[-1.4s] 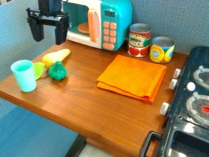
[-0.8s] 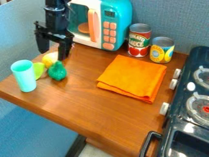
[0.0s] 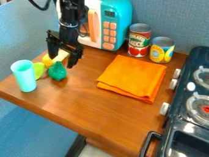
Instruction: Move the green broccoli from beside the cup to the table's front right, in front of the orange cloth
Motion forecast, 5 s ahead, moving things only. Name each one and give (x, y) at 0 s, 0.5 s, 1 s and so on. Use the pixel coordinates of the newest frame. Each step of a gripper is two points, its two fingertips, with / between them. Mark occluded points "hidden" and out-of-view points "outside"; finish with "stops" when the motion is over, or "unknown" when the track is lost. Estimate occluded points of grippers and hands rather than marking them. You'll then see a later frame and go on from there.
green toy broccoli: (57, 71) (57, 71) (57, 71) (57, 71) (57, 71) (56, 71) (73, 77) (91, 99) (112, 108) (123, 111) (130, 113)
black robot gripper: (53, 59)/(70, 68) (56, 62)/(72, 71) (53, 65)/(70, 75) (53, 66)/(68, 75) (52, 66)/(64, 73) (52, 66)/(61, 70) (66, 71)/(74, 75) (85, 93)/(92, 98) (107, 102)/(115, 108) (119, 104)/(127, 110) (126, 106)/(135, 112)

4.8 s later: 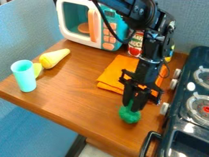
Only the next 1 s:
black robot gripper: (126, 106)/(134, 112) (119, 98)/(132, 106) (103, 85)/(122, 92)

